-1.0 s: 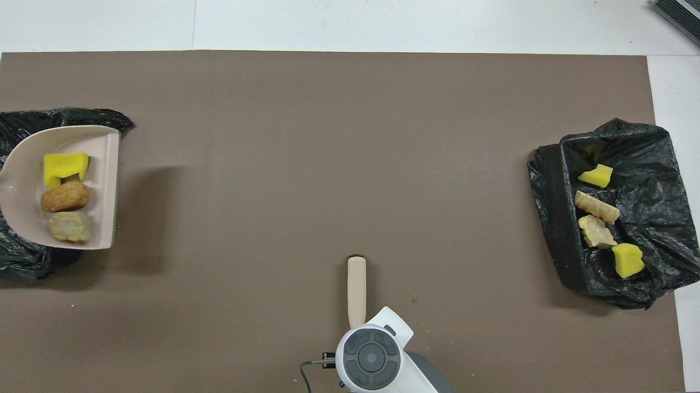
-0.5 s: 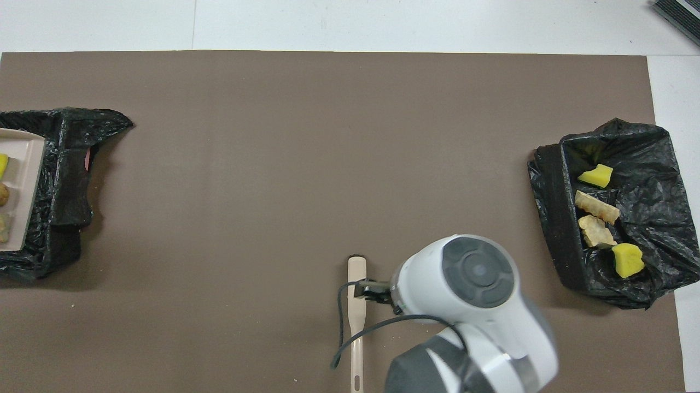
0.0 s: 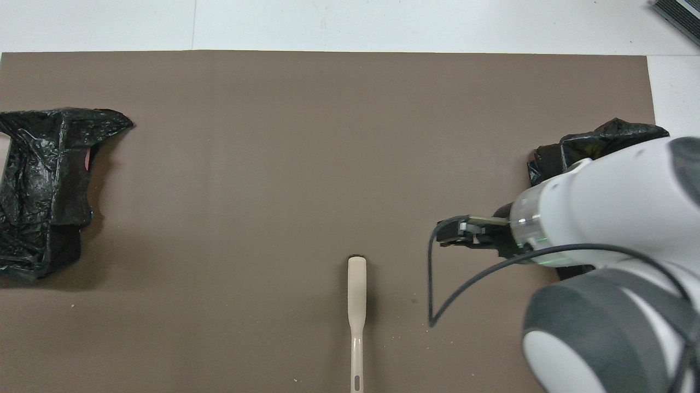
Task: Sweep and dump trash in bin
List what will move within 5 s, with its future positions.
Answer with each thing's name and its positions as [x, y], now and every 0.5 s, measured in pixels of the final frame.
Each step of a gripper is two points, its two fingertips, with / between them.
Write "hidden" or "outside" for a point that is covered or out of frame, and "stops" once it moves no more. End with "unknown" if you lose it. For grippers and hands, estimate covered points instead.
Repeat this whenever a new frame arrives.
beige dustpan: [1, 158] hidden hidden hidden [101, 171] [183, 158] [270, 151] [322, 157] [338, 162] [349, 166] [349, 166]
brown nugget: hidden [17, 177] [25, 159] [25, 159] hidden hidden [25, 159] [25, 159] [25, 159] [25, 159] hidden
robot's left gripper: outside outside outside outside [32, 213]/[19, 200] [146, 208]/[129, 201] [257, 208]/[239, 204] [330, 204]/[315, 202] [352, 209]/[338, 208] [352, 193]/[313, 194] [290, 154]/[247, 160]
robot's right gripper: [550, 236]/[493, 225] [630, 214]/[559, 201] [647, 189]/[578, 172] [646, 195]/[580, 177] [646, 195]/[580, 178] [644, 192]/[577, 183] stops

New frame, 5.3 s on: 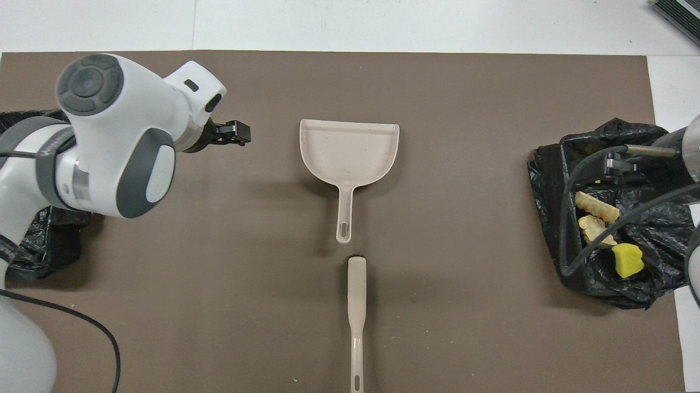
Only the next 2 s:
robot's left gripper: [242, 140]/[198, 144] [162, 143]/[115, 141] [99, 162]/[46, 156] [72, 181]/[15, 175] [61, 197]/[3, 192]

